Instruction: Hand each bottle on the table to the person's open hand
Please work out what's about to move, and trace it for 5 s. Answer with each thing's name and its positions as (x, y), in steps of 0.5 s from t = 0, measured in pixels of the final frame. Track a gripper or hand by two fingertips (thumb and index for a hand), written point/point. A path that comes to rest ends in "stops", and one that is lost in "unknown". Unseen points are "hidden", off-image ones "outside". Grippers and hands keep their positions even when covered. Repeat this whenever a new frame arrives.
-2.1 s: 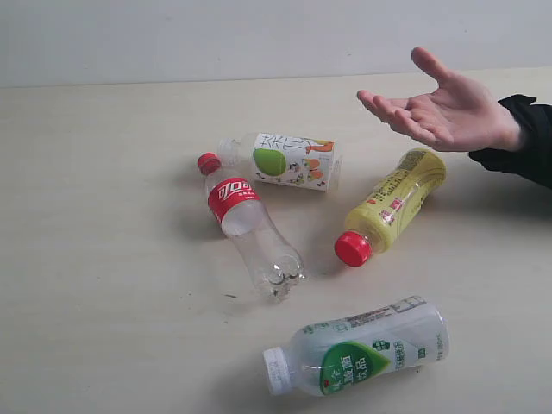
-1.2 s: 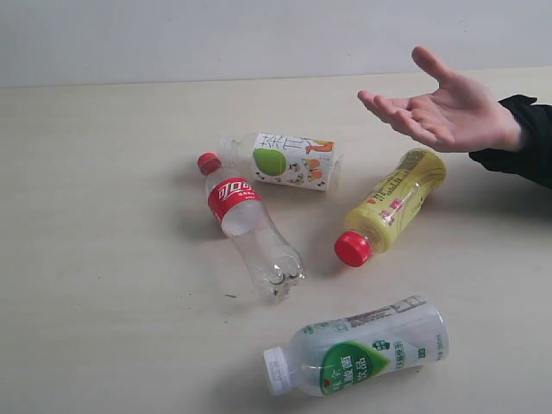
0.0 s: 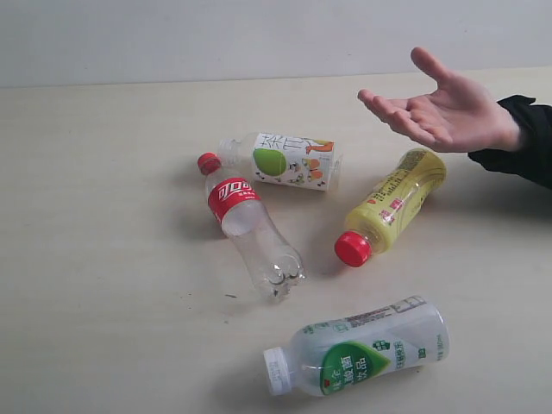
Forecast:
white bottle with green label: (361, 348) (361, 348) (361, 348) (361, 348) (361, 348) (361, 348) (361, 348) (361, 348) (356, 350) (363, 343) (372, 335)
robot's right gripper: outside (505, 139)/(504, 130) (465, 307)/(459, 291) (429, 365)/(409, 296) (416, 384)/(397, 298) (393, 377)/(376, 289) (386, 380)/(366, 296) (367, 403)/(345, 320) (359, 391)/(343, 325) stops

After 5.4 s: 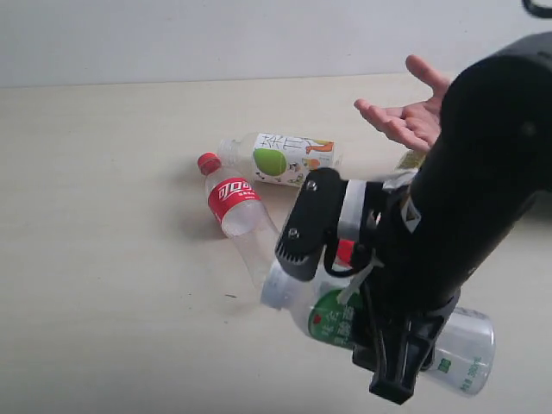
white bottle with green label: (379, 328) (431, 203) (487, 117) (466, 105) (450, 114) (436, 123) (433, 120) (428, 117) (424, 116) (425, 115) (470, 82)
person's hand: (411, 59)/(357, 103) (411, 61)/(357, 106) (411, 64)/(357, 110) (411, 66)/(358, 108) (411, 67)/(357, 107) (411, 67)/(354, 107) (415, 64)/(357, 97) (420, 62)/(358, 92) (426, 59)/(356, 92) (425, 53)/(358, 91) (467, 12)/(418, 39)
robot's right gripper: (362, 365)/(374, 300) (385, 222)/(433, 182) (433, 128)/(497, 116) (418, 109)/(475, 102) (407, 115)/(457, 110) (399, 128)/(447, 123) (396, 126)/(443, 121) (383, 127)/(450, 119) (397, 81)/(470, 71) (429, 60)/(499, 49) (464, 87)/(465, 87)

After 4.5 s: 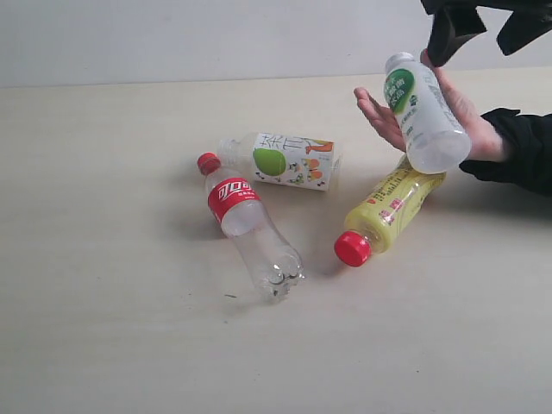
white bottle with green label: (425, 115) (470, 82) hidden hidden hidden hidden hidden hidden hidden hidden hidden
person's hand: (425, 53)/(358, 91) (467, 12)/(418, 39) outside outside outside outside outside outside (449, 15)/(407, 41) (399, 70)/(348, 116) (401, 68)/(350, 114)
robot's right gripper: (429, 60)/(499, 49) (464, 87)/(465, 87) (493, 226)/(493, 225) (483, 276)/(484, 275) (533, 234)/(533, 233) (531, 237)/(532, 236) outside outside outside outside outside

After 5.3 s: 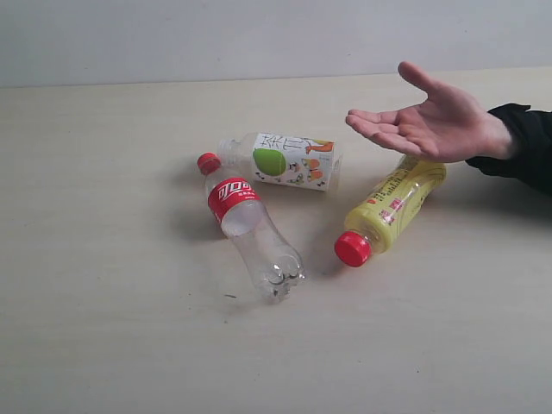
robot's right gripper: outside outside outside outside (315, 7)/(315, 6) (272, 34)/(273, 29) (351, 38)/(351, 38) (264, 172)/(288, 154) (232, 242)/(281, 210) (226, 253)/(272, 222) (224, 252)/(267, 224)

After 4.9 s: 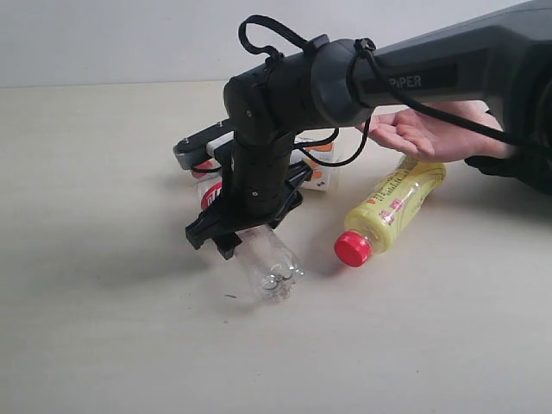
clear cola bottle with red label: (247, 229) (244, 229) (246, 227) (244, 216) (291, 146) (352, 79) (417, 94) (458, 122) (456, 118) (451, 111) (450, 114)
person's hand: (405, 69)/(353, 117) (405, 70)/(352, 118) (404, 71)/(351, 118) (401, 74)/(350, 117) (400, 73)/(350, 116) (400, 72)/(350, 116) (421, 60)/(361, 97) (448, 44)/(375, 71) (443, 39)/(382, 61) (434, 35)/(389, 52) (432, 38)/(390, 56)
robot's right gripper: (224, 252)/(268, 224) (222, 252)/(269, 223) (226, 250)/(265, 225) (227, 237)/(262, 216) (220, 174)/(261, 152) (320, 91)/(367, 75) (427, 134)/(474, 125) (434, 149)/(474, 144) (425, 125)/(465, 121) (416, 124)/(473, 120) (408, 121)/(481, 115)

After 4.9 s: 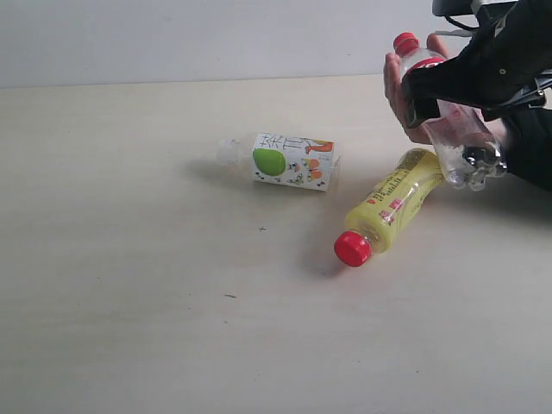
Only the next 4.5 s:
clear cola bottle with red label: (450, 114) (450, 115) (450, 116) (496, 78) hidden hidden hidden hidden hidden hidden
person's hand: (432, 38)/(390, 56) (430, 38)/(391, 57) (430, 39)/(394, 59) (470, 0)/(431, 17) outside outside outside outside outside outside
robot's right gripper: (408, 122)/(480, 116) (432, 64)/(513, 58) (534, 24)/(536, 24) (525, 162)/(525, 162) (540, 186)/(540, 186) (538, 189)/(538, 189) outside outside outside outside

